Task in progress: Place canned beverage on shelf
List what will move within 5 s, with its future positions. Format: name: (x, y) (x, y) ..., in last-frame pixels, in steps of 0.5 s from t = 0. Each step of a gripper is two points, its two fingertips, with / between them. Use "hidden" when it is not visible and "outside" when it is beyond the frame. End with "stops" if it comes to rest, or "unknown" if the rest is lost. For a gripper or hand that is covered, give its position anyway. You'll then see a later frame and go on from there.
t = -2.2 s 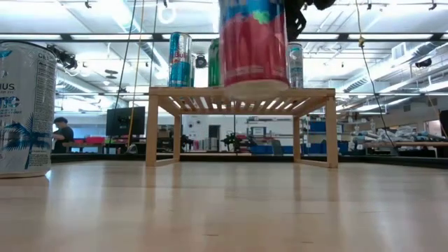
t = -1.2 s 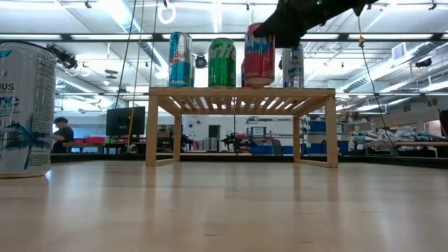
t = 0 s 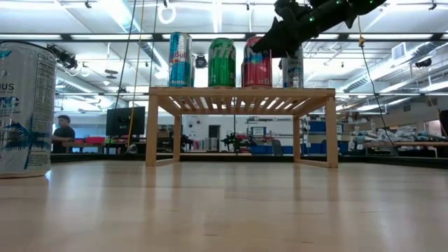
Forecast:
robot's left gripper: outside outside outside outside outside outside (70, 6)/outside outside (65, 25)/outside (64, 55)/(23, 23) (67, 70)/(32, 45)
robot's right gripper: (248, 45)/(254, 54) (249, 38)/(254, 46) outside/(263, 9) outside outside outside outside outside outside outside outside

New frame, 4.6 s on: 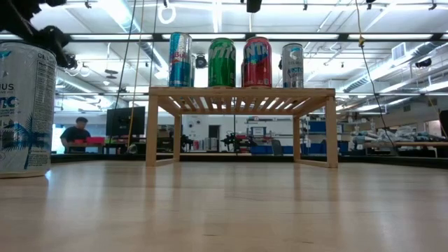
white Celsius can: (24, 109) (25, 109) (25, 109) (25, 109) (25, 109) (36, 98) (82, 69) (146, 33) (190, 23) (214, 30) (211, 34)
robot's left gripper: (66, 63)/(31, 36) (67, 69)/(32, 43) (56, 66)/(14, 32) (58, 80)/(16, 54) (60, 84)/(21, 62) (58, 80)/(29, 62) (103, 36)/(84, 9) outside (181, 7)/outside (198, 13)/outside (198, 15)/outside
robot's right gripper: outside outside outside outside outside outside outside outside/(195, 11) outside/(190, 18) outside/(192, 33) (196, 6)/(194, 33)

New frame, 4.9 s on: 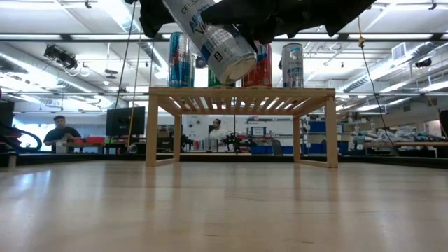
white Celsius can: (211, 33) (210, 36) (222, 28) (270, 5) (303, 13) (303, 37) (298, 53) (298, 56) stops
robot's left gripper: (197, 16)/outside (200, 14)/outside outside outside outside stops
robot's right gripper: (196, 5)/(193, 34) (196, 9)/(194, 35) (204, 20)/(207, 42) outside outside/(299, 11) (294, 33)/(299, 42) (286, 52)/(291, 57) (285, 56)/(291, 61) (285, 59)/(292, 65) (285, 59)/(294, 65) (290, 42)/(299, 51)

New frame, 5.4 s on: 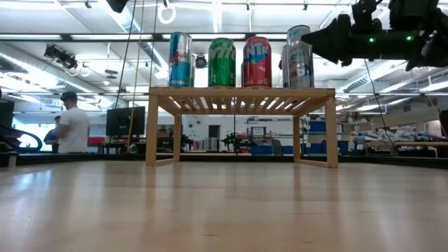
robot's right gripper: (297, 34)/(305, 45) (312, 9)/(306, 33) outside/(303, 7) (314, 3)/(320, 21) (294, 25)/(308, 37) (285, 34)/(302, 41) (286, 38)/(300, 44) (289, 29)/(296, 36) (293, 34)/(296, 41) (294, 35)/(296, 44) (294, 37)/(297, 47)

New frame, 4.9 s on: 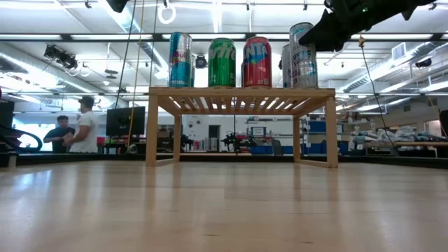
robot's left gripper: outside outside outside outside (111, 30)/(103, 11) (119, 69)/(112, 55) (119, 86)/(105, 75) (107, 83)/(76, 70) (101, 83)/(62, 72) (101, 85)/(64, 73) (102, 84)/(70, 60)
robot's right gripper: (294, 37)/(297, 47) (295, 38)/(298, 49) (306, 15)/(308, 30) outside outside outside/(344, 23) (343, 30)/(332, 52) (343, 50)/(330, 65) (333, 76)/(331, 86) (330, 82)/(336, 89) (330, 81)/(336, 89)

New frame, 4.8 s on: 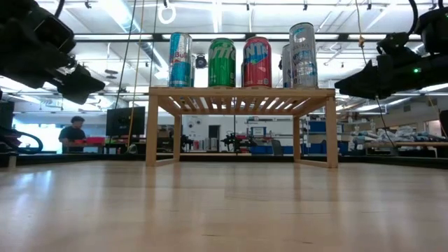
robot's left gripper: (102, 85)/(69, 63) (102, 76)/(69, 51) (105, 70)/(74, 43) (117, 67)/(98, 44) (120, 68)/(103, 46) stops
robot's right gripper: (330, 81)/(336, 89) (330, 78)/(336, 86) (332, 65)/(335, 76) (343, 49)/(333, 65) (366, 30)/(340, 53) stops

